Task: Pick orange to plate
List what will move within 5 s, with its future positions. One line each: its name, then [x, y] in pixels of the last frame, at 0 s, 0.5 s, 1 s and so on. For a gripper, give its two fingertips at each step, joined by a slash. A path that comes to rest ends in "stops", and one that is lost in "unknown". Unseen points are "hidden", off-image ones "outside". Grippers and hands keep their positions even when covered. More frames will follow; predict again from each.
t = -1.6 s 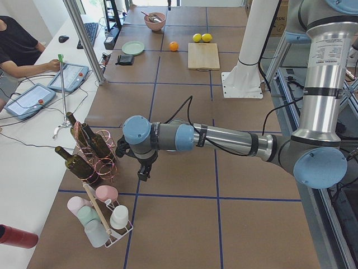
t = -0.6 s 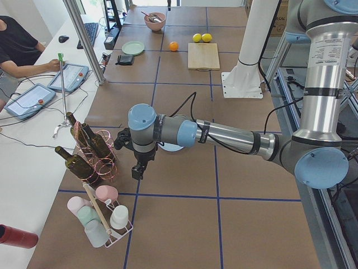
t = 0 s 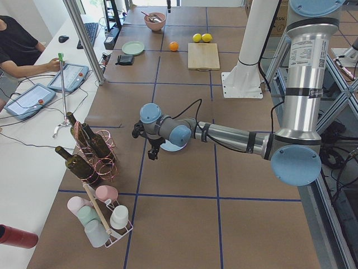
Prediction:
light blue plate: [172, 140] [172, 140] [172, 140] [171, 138] [170, 123] [168, 109] [168, 93] [172, 78] [176, 81] stops
robot's left gripper: [155, 158]/[163, 144] [164, 156]/[168, 142] [168, 157]/[172, 144] [170, 157]/[174, 145] [172, 154]/[173, 148] [169, 136]/[169, 135] [167, 101]/[167, 100] [174, 86]/[174, 86] [177, 88]/[177, 88] [178, 90]/[178, 87] [176, 84]/[176, 73]
robot's right gripper: [169, 13]/[168, 9] [169, 13]/[168, 9] [169, 13]/[168, 9] [169, 13]/[168, 9] [169, 13]/[168, 9] [169, 13]/[168, 9] [170, 13]/[168, 9] [169, 13]/[168, 9] [170, 13]/[168, 10] [169, 15]/[168, 11] [169, 23]/[169, 19]

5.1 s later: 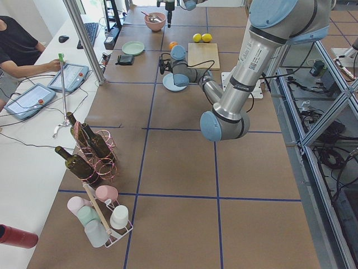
orange: [174, 47] [174, 47] [174, 47] [174, 47] [174, 47] [174, 46] [172, 46] [171, 46] [171, 50] [175, 63] [176, 72]
robot's left gripper: [175, 83]/[175, 71] [175, 83]/[174, 70] [175, 83]/[174, 71] [175, 84]/[174, 71] [175, 84]/[174, 72] [175, 84]/[174, 72] [175, 84]/[174, 72] [175, 81]/[175, 69] [178, 74]/[177, 60] stops
robot's right gripper: [169, 27]/[170, 23] [169, 39]/[170, 34] [172, 45]/[173, 39] [172, 47]/[174, 41] [172, 48]/[174, 42] [173, 49]/[174, 42] [173, 50]/[174, 44] [172, 49]/[173, 43] [169, 50]/[171, 46] [173, 63]/[176, 60] [176, 76]/[178, 72]

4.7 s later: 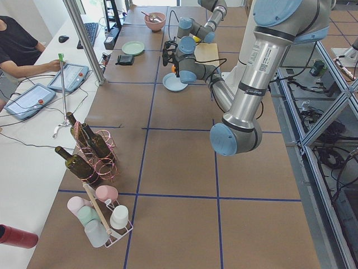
orange: [176, 69] [176, 74] [175, 78] [175, 81] [175, 81] [175, 81] hidden [175, 81] stops
robot's left gripper: [177, 74]/[177, 60] [177, 74]/[176, 60] [177, 74]/[176, 60] [177, 74]/[176, 60] [176, 74]/[176, 60] [171, 82]/[172, 68] [153, 111]/[159, 97] [138, 150]/[148, 134] [144, 168]/[152, 151] [150, 173]/[158, 154] [151, 165]/[160, 147]
robot's right gripper: [175, 71]/[178, 67] [175, 78]/[177, 73] [173, 81]/[176, 76] [174, 81]/[177, 76] [175, 70]/[177, 65] [169, 44]/[173, 42] [163, 21]/[166, 19] [165, 6]/[165, 2] stops

